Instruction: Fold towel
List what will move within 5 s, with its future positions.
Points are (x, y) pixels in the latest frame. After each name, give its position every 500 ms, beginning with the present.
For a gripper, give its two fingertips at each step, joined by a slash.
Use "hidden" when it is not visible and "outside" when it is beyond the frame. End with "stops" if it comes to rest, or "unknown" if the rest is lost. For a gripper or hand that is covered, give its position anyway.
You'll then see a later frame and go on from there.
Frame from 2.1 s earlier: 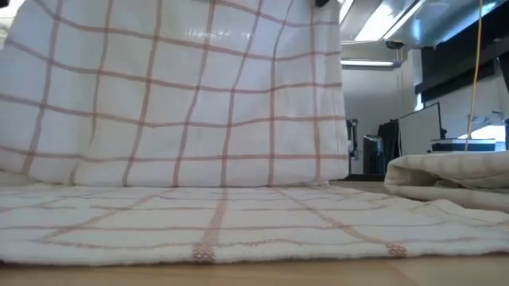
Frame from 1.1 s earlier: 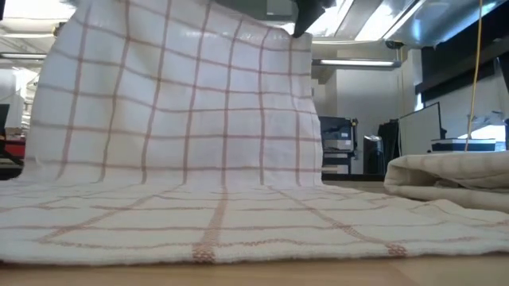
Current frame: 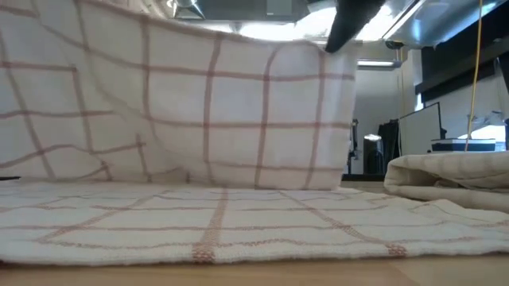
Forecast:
white towel with red checks: (207, 155) (215, 151) (226, 157) (231, 184) (231, 192) (227, 203) (223, 216) (221, 216) (219, 217) stops
robot's right gripper: (331, 51)/(331, 51) (377, 48)/(377, 48) (428, 36)/(428, 37) (479, 158)/(479, 158) outside/(507, 154) outside outside/(499, 134) (414, 217)/(375, 205) (421, 250)/(379, 228) stops

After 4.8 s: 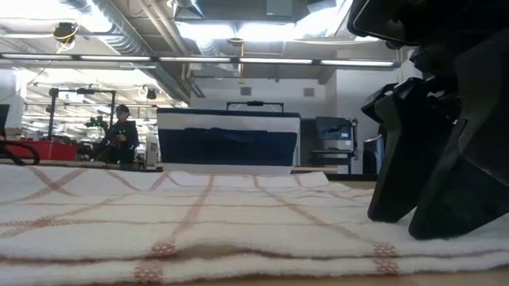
robot's right gripper: (423, 254)/(380, 231) (422, 253)/(379, 231) (434, 261)/(387, 236) (474, 283)/(422, 252) (442, 256)/(403, 232) (432, 216)/(393, 199) (383, 189)/(359, 176) (383, 187)/(358, 175) (383, 184)/(358, 174) (388, 186)/(361, 175) (389, 186)/(362, 176)

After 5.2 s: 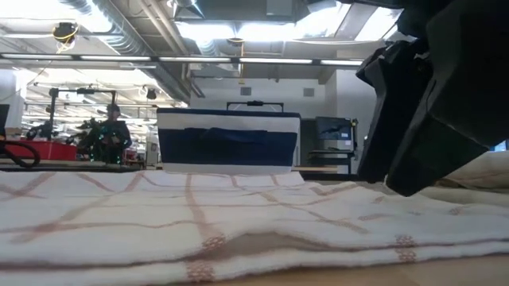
white towel with red checks: (213, 218) (208, 219) stops
robot's right gripper: (392, 188)/(364, 177) (405, 199)/(378, 184) (368, 126)/(349, 122) (310, 180)/(304, 171) (382, 226)/(364, 209) (237, 79)/(240, 92) outside outside outside outside outside

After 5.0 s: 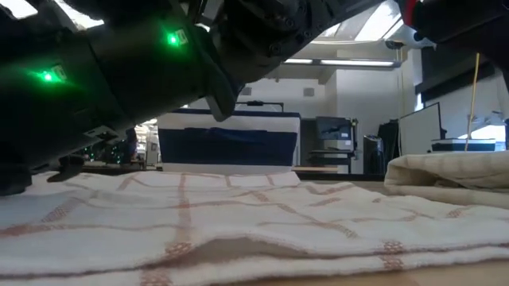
white towel with red checks: (207, 220) (204, 219) (215, 218) (227, 216) (233, 216) (239, 216) (231, 221) stops
robot's right gripper: outside outside (226, 136)/(222, 128) (292, 199)/(285, 190) (325, 171)/(319, 166) (371, 213)/(357, 197) (355, 184)/(343, 177) (342, 140)/(327, 134) (377, 179)/(353, 171) (391, 159)/(367, 161) (417, 204)/(378, 192)

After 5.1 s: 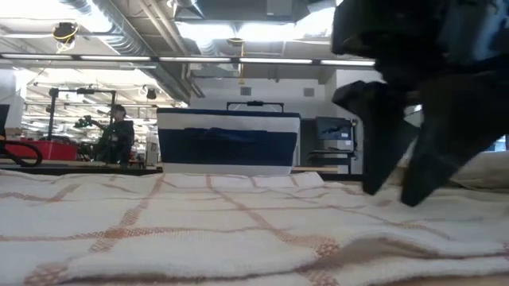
white towel with red checks: (233, 222) (234, 222) (234, 223) (235, 224) (235, 224) (235, 224) (235, 224) (235, 224) (236, 221) (236, 213) (231, 188)
robot's right gripper: (406, 202)/(369, 191) (396, 152)/(360, 149) (383, 197)/(355, 188) (417, 207)/(396, 203) (399, 163)/(376, 164) (411, 205)/(387, 199) (407, 186)/(382, 185) (418, 225)/(391, 216) (402, 226)/(398, 224) (398, 224)/(391, 221) (381, 147)/(380, 147)

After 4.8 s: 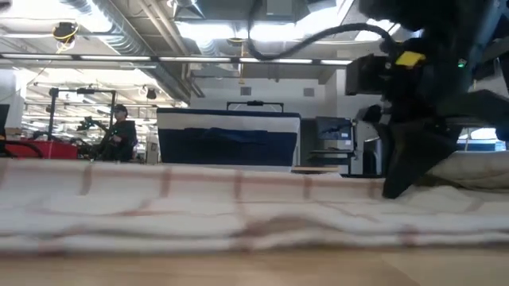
white towel with red checks: (236, 205) (222, 162) (195, 123) (199, 107) (211, 157) (216, 179) (223, 189) (208, 191) (187, 194) stops
robot's left gripper: outside outside outside outside outside outside outside outside outside (161, 114)/(153, 111) (215, 214)/(211, 224)
robot's right gripper: (388, 199)/(388, 199) (368, 103)/(368, 102) (345, 47)/(345, 47) outside (388, 159)/(388, 159) (362, 160)/(362, 160) (380, 131)/(377, 130) (385, 148)/(394, 162) (364, 133)/(385, 159) (341, 185)/(367, 203) (321, 205)/(352, 223)

